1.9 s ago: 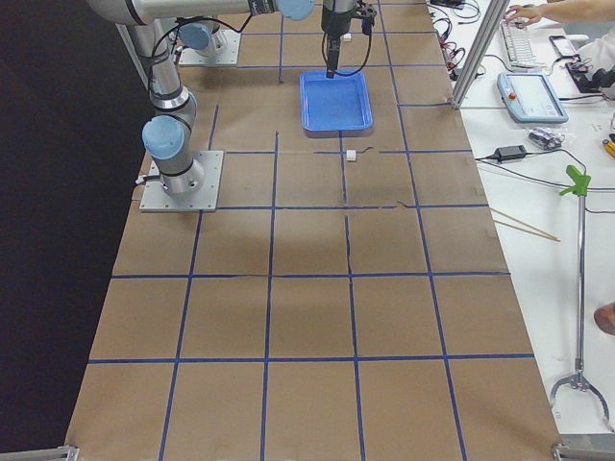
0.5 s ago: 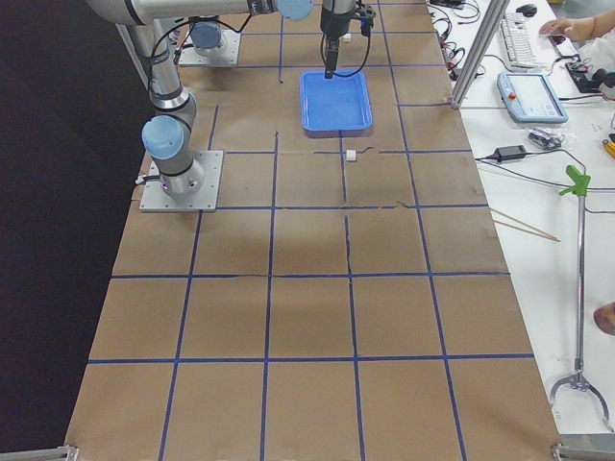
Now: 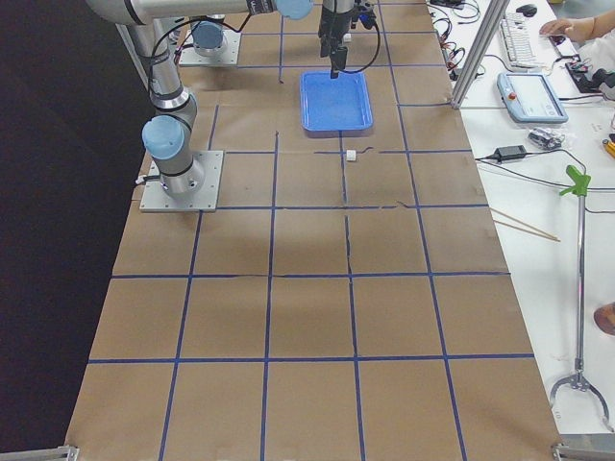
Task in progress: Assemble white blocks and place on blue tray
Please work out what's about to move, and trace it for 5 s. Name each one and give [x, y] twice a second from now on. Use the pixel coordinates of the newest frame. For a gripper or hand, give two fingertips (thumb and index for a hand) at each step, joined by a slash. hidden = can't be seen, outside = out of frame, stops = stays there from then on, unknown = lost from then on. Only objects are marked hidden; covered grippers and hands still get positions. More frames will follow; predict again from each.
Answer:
small white block: [347, 37] hidden hidden hidden [347, 37] [348, 36] [349, 34] [349, 35] [344, 48] [334, 73] [334, 88]
person's hand: [549, 36]/[539, 33] [550, 37]/[540, 34] [551, 39]/[541, 35] [552, 43]/[543, 39] [554, 47]/[545, 43] [554, 47]/[544, 43] [554, 46]/[544, 42] [552, 40]/[542, 37] [551, 34]/[541, 31] stops
robot's left gripper: [352, 19]/[353, 30] [353, 33]/[354, 44] [348, 35]/[349, 45] [342, 32]/[344, 43] [343, 34]/[343, 42] [343, 36]/[344, 40] [343, 35]/[344, 39] [343, 33]/[343, 38] [343, 46]/[340, 51] [333, 71]/[327, 75] [336, 90]/[328, 92]
robot's right gripper: [324, 59]/[334, 78] [321, 70]/[344, 84] [334, 82]/[364, 86] [347, 104]/[375, 103] [347, 133]/[373, 131] [341, 148]/[365, 149] [339, 154]/[363, 154] [338, 156]/[361, 156] [340, 156]/[357, 157] [344, 156]/[354, 156] [351, 155]/[360, 155]

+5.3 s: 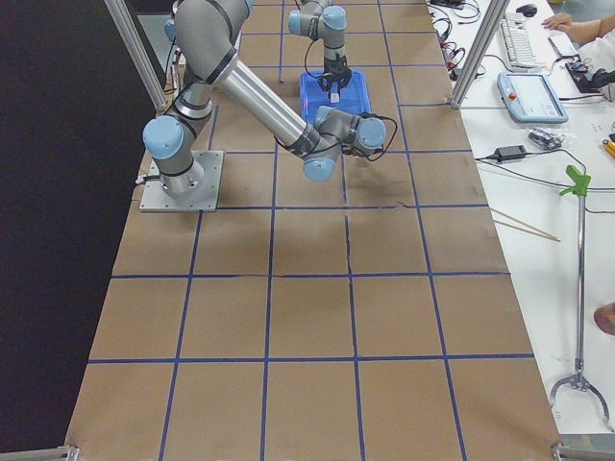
person's hand: [552, 30]/[542, 25] [552, 30]/[543, 25] [553, 21]/[543, 16] [550, 11]/[540, 6] [537, 15]/[524, 10] [530, 16]/[517, 12] [530, 16]/[517, 12] [530, 16]/[516, 12] [530, 20]/[515, 16] [530, 29]/[513, 27] [531, 38]/[511, 37]
robot's left gripper: [338, 96]/[330, 98] [338, 96]/[326, 98] [339, 67]/[317, 70] [324, 27]/[304, 34] [320, 2]/[305, 11] outside stops
robot's right gripper: [355, 153]/[365, 153] [361, 154]/[370, 154] [362, 155]/[371, 154] [364, 139]/[373, 139] [356, 111]/[365, 111] [338, 106]/[347, 106] [331, 107]/[340, 106] stops

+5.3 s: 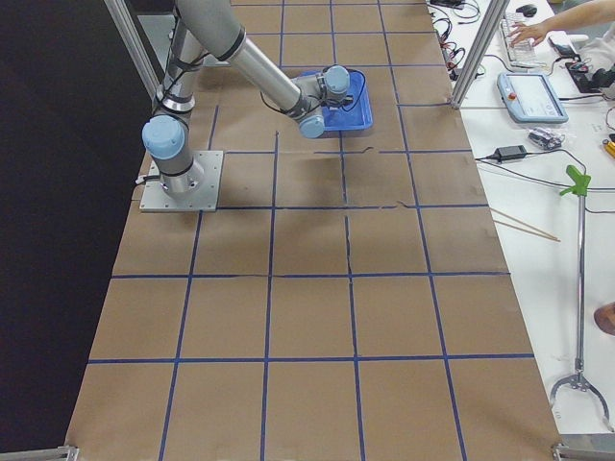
person's hand: [531, 44]/[510, 43] [533, 43]/[512, 39] [532, 32]/[514, 27] [530, 21]/[515, 16] [530, 16]/[516, 12] [530, 16]/[517, 12] [530, 25]/[515, 22] [530, 36]/[512, 34] [530, 45]/[509, 44] [537, 55]/[516, 50] [547, 67]/[527, 57]

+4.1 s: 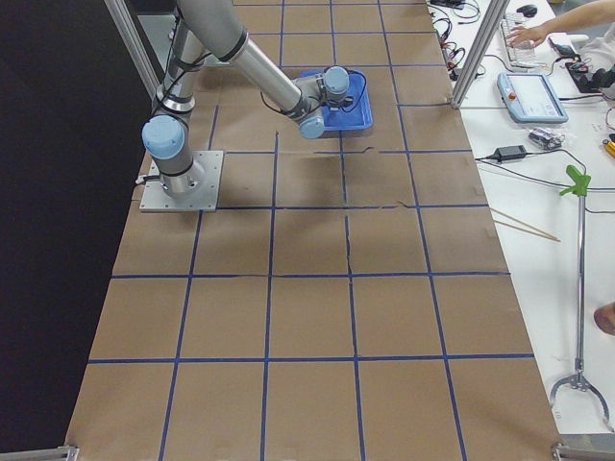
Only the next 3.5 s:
person's hand: [529, 46]/[507, 44] [539, 58]/[518, 51] [549, 69]/[529, 58] [540, 37]/[522, 28] [534, 20]/[519, 13] [531, 17]/[519, 12] stops
robot's right gripper: [330, 107]/[338, 107] [329, 107]/[338, 107] [326, 106]/[342, 106] [328, 97]/[350, 101] [329, 86]/[349, 98] [327, 80]/[336, 98] [319, 63]/[319, 82] [318, 56]/[318, 75]

